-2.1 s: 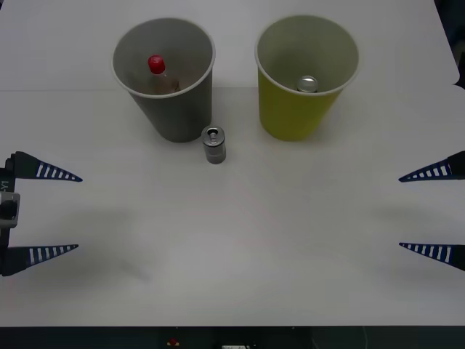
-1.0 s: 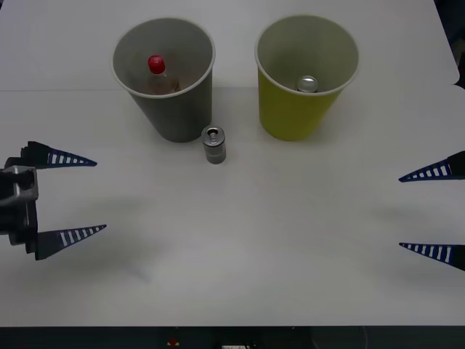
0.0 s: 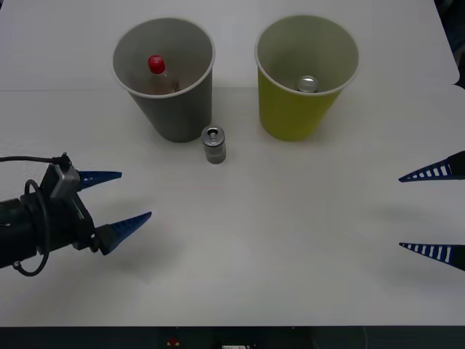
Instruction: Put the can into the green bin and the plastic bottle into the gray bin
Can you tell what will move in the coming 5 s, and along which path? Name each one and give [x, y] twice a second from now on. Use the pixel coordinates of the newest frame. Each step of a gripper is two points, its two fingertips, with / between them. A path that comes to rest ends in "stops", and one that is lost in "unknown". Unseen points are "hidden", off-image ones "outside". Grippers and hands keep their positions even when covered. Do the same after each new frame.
robot's left gripper: [147, 213]/[119, 177] [158, 214]/[130, 181] [166, 214]/[141, 186] [177, 198]/[147, 177] [193, 191]/[159, 172] [220, 175]/[184, 159] [233, 159]/[197, 145] [240, 150]/[205, 137] [233, 144]/[213, 136] [224, 140]/[222, 139] [223, 139]/[221, 138]

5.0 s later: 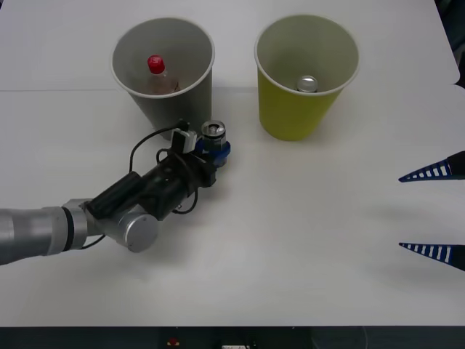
black and silver can: [214, 144] [193, 150] [166, 150] [158, 138] [169, 131] [187, 118] [213, 95] [248, 66] [283, 36] [312, 30] hidden
robot's left gripper: [223, 139]/[221, 138] [204, 147]/[202, 145] [176, 151]/[175, 149] [173, 138]/[172, 136] [185, 132]/[184, 130] [202, 120]/[201, 119] [229, 98]/[227, 97] [259, 66]/[257, 64] [291, 37]/[289, 36] [318, 29]/[315, 27] [335, 37]/[304, 17]

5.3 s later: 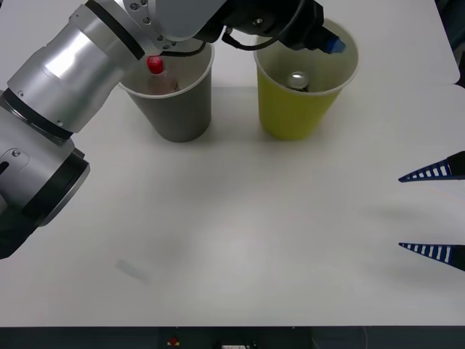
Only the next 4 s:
dark can with silver end: [297, 90] [307, 89] stops
robot's left gripper: [339, 40]/[297, 13] [311, 50]/[275, 18] [269, 79]/[241, 42] [221, 118]/[199, 74] [172, 165]/[158, 113] [129, 205]/[126, 147] [97, 223]/[100, 162] [76, 228]/[79, 167] [69, 233]/[72, 172]

